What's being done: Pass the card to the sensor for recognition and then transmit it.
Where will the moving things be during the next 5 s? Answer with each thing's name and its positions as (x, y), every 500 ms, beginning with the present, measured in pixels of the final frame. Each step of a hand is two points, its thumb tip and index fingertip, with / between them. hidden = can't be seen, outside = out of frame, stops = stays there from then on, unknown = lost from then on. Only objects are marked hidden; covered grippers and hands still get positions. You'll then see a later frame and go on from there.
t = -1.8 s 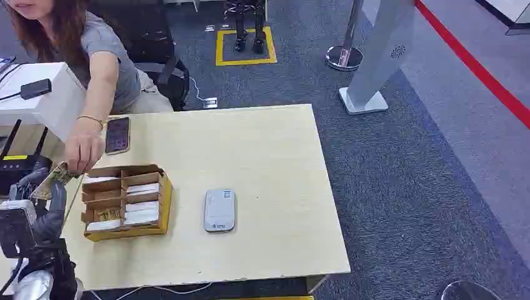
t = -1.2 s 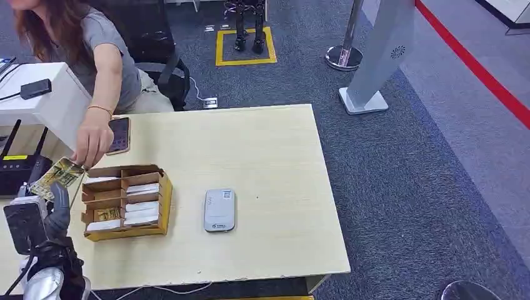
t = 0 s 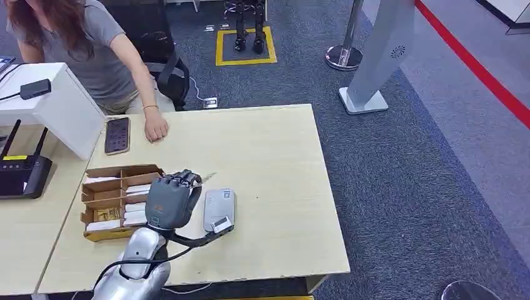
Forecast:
yellow patterned card: (199, 181) hidden hidden hidden hidden hidden (102, 117) (69, 100) (114, 107) (156, 123) (163, 130)
left robot hand: (199, 183)/(197, 176) (206, 191)/(208, 183) (214, 199)/(218, 190) (213, 199)/(218, 191) (178, 173)/(176, 164) (142, 147)/(134, 137) (98, 124)/(85, 115) (62, 113)/(49, 101) (80, 121)/(47, 110) (88, 162)/(30, 138) outside
human hand on the right: (147, 135)/(152, 142) (147, 135)/(152, 141) (147, 135)/(152, 141) (145, 133)/(151, 139) (138, 124)/(147, 132) (132, 116)/(144, 125) (110, 106)/(119, 116) (83, 95)/(84, 105) (117, 97)/(121, 106) (150, 112)/(155, 121) (154, 128)/(161, 136)

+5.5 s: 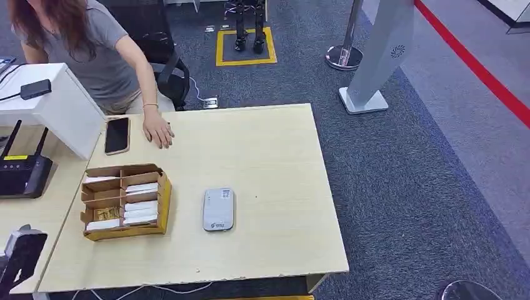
left robot hand: outside (88, 231)/(46, 191) (110, 230)/(74, 189) (141, 197)/(111, 153) (147, 201)/(124, 157) (150, 207)/(134, 163) (144, 219)/(131, 175) (136, 233)/(126, 189) (126, 243)/(116, 199) (123, 243)/(113, 199) (129, 236)/(123, 194)

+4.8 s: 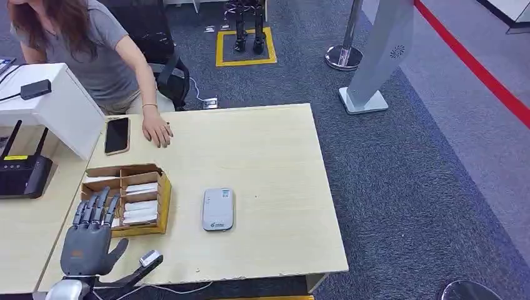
pale printed card: (139, 220) (139, 220) (139, 220) (139, 221) (136, 215) (135, 187) (135, 176) (130, 97) (126, 98) (122, 98) (125, 108)
left robot hand: (125, 239)/(117, 196) (135, 232)/(132, 192) (139, 227)/(138, 201) (137, 225)/(138, 217) (138, 218)/(138, 211) (140, 188)/(139, 183) (137, 177)/(136, 172) (121, 104)/(118, 96) (121, 105)/(116, 77) (122, 106)/(113, 59) (111, 122)/(96, 72)
human hand on the right: (149, 140)/(158, 147) (149, 140)/(158, 147) (149, 140)/(158, 147) (149, 140)/(158, 147) (147, 137)/(158, 144) (140, 122)/(154, 133) (137, 104)/(143, 133) (132, 99)/(135, 126) (130, 97)/(132, 115) (127, 95)/(129, 105) (126, 102)/(130, 108)

